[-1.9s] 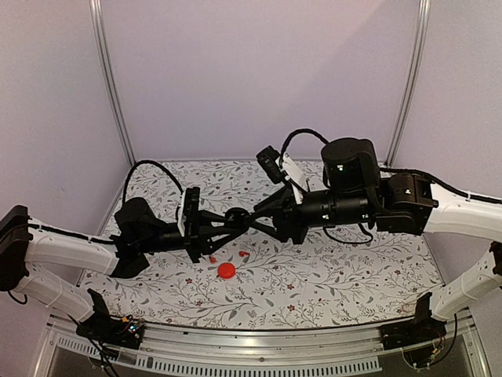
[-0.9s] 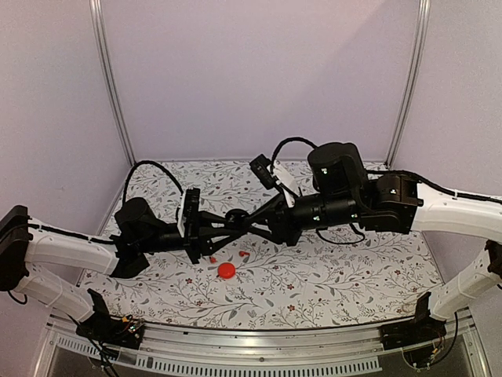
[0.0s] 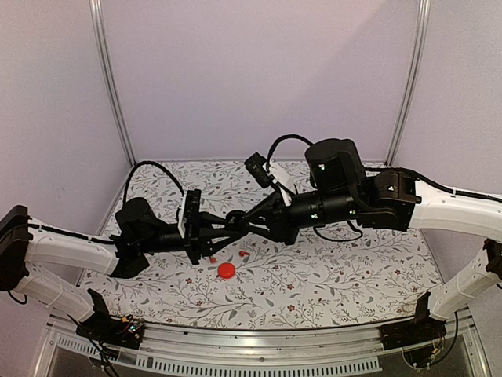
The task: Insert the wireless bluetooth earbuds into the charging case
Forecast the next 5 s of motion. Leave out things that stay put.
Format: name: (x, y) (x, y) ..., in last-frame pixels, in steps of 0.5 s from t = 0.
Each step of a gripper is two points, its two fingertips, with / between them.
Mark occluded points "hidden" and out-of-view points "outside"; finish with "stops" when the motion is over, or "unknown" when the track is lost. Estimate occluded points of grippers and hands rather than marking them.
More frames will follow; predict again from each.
black earbud charging case: (237, 221) (235, 224) (236, 226) (240, 229) (243, 232) stops
robot's left gripper: (239, 226)/(240, 233) (237, 225)/(238, 232) (237, 233)/(236, 241) (243, 237)/(242, 244) (245, 237)/(244, 245) (245, 238)/(244, 246) (246, 239)/(245, 247) (246, 240)/(245, 247) (246, 239)/(245, 247) (246, 237)/(245, 244) (246, 236)/(245, 242)
robot's right gripper: (240, 224)/(245, 218) (272, 175)/(281, 166) (271, 199)/(274, 182) (255, 220)/(255, 206) (246, 236)/(244, 221) (246, 239)/(243, 223) (245, 239)/(243, 221) (244, 238)/(243, 222) stops

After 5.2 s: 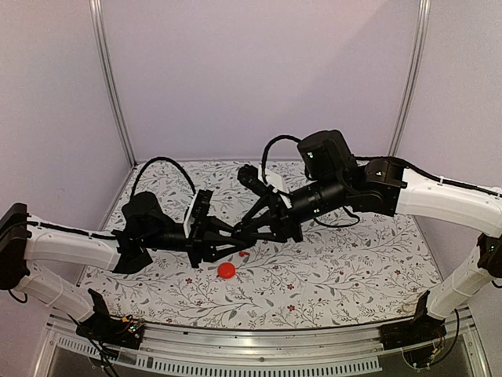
black earbud charging case: (245, 234) (245, 234) (245, 232) (245, 231) (245, 229) (245, 226) (246, 222) (246, 218) hidden hidden hidden
robot's left gripper: (246, 235)/(245, 242) (246, 235)/(245, 242) (246, 234)/(245, 241) (245, 232)/(245, 238) (245, 232)/(244, 238) (246, 229)/(245, 234) (246, 221)/(245, 226) (246, 214)/(246, 218) stops
robot's right gripper: (242, 238)/(242, 226) (241, 235)/(242, 225) (240, 236)/(242, 226) (239, 240)/(241, 224) (238, 249)/(241, 224) (238, 252)/(243, 220) (244, 248)/(250, 212) (245, 241)/(253, 206) (241, 236)/(249, 204) (244, 229)/(249, 208) (243, 235)/(249, 205)

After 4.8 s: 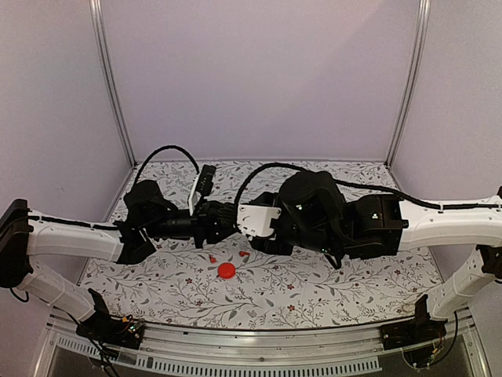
black earbud charging case: hidden hidden hidden hidden hidden (304, 212) (312, 218) (313, 225) stops
robot's left gripper: (248, 216)/(248, 220) (250, 216)/(250, 219) (251, 220)/(251, 223) (252, 212)/(252, 221) (231, 190)/(239, 204) (209, 189)/(225, 194) (199, 208)/(219, 212) (202, 230)/(225, 237) (217, 242)/(238, 259) (218, 254)/(233, 276) (219, 262)/(230, 287)
robot's right gripper: (243, 233)/(249, 206) (242, 234)/(248, 205) (244, 233)/(248, 210) (240, 235)/(244, 213) (278, 218)/(285, 201) (301, 219)/(310, 212) (307, 222)/(316, 217) (304, 226)/(319, 219) (308, 180)/(331, 170) (315, 167)/(338, 156) (320, 170)/(341, 158)

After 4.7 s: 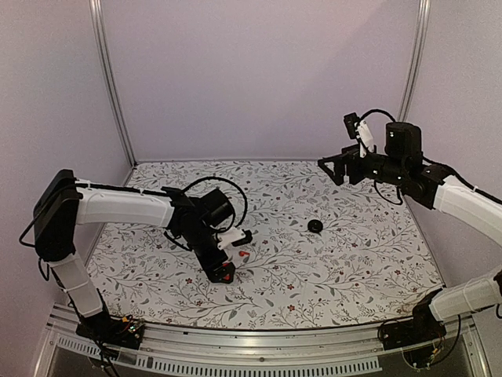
red earbud charging case: (227, 270) (227, 270) (227, 270) (227, 270) (227, 270) (227, 270) (244, 240) (256, 210) (251, 197) (247, 183) (246, 181)
robot's left gripper: (217, 259)/(231, 283) (219, 264)/(229, 287) (219, 266)/(227, 287) (228, 259)/(232, 279) (228, 263)/(231, 280) (228, 265)/(231, 279) (241, 245)/(247, 258) (258, 193)/(268, 199) (247, 178)/(258, 177) (244, 177)/(254, 174) (243, 177)/(252, 174)
robot's right gripper: (320, 163)/(342, 152) (320, 172)/(341, 160) (319, 180)/(339, 168) (318, 182)/(338, 170) (319, 182)/(339, 169) (319, 181)/(339, 169) (323, 189)/(344, 179) (318, 198)/(335, 187) (279, 194)/(297, 182) (242, 193)/(260, 180) (241, 188)/(256, 179)

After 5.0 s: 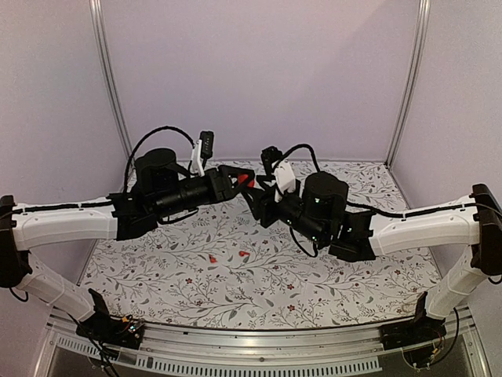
robot's left gripper: (243, 177)/(252, 174) (242, 177)/(251, 174) (243, 176)/(252, 172) (236, 176)/(249, 173) (245, 187)/(255, 185) (249, 188)/(256, 186) stops
robot's right gripper: (241, 188)/(256, 179) (241, 186)/(253, 178) (244, 183)/(250, 179) (251, 188)/(257, 184) (253, 189)/(258, 184) (252, 192)/(257, 187) (251, 192)/(256, 186) (250, 192)/(256, 186) (250, 193)/(255, 187) (248, 195)/(257, 186) (248, 196)/(256, 188)

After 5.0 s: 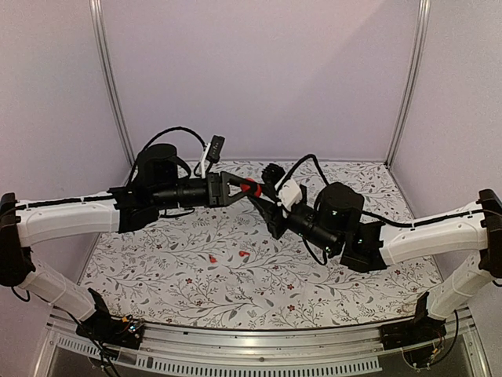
red earbud charging case: (251, 188) (252, 188) (252, 188) (252, 191) (266, 195) (269, 202) (271, 208) (274, 215) (277, 221) (293, 218) (305, 216)
robot's left gripper: (249, 188)/(255, 186) (250, 189)/(257, 188) (250, 189)/(257, 188) (250, 189)/(258, 188) (231, 165)/(241, 179) (246, 183)/(250, 223) (264, 189)/(269, 225) (258, 184)/(266, 216) (247, 172)/(257, 199) (220, 196)/(238, 207) (212, 230)/(228, 235)
robot's right gripper: (248, 196)/(256, 188) (246, 197)/(255, 188) (246, 198)/(255, 188) (247, 196)/(253, 190) (259, 203)/(264, 197) (267, 223)/(269, 215) (266, 233)/(267, 225) (268, 234)/(269, 226) (273, 236)/(273, 228) (297, 220)/(298, 213) (301, 229)/(303, 222)

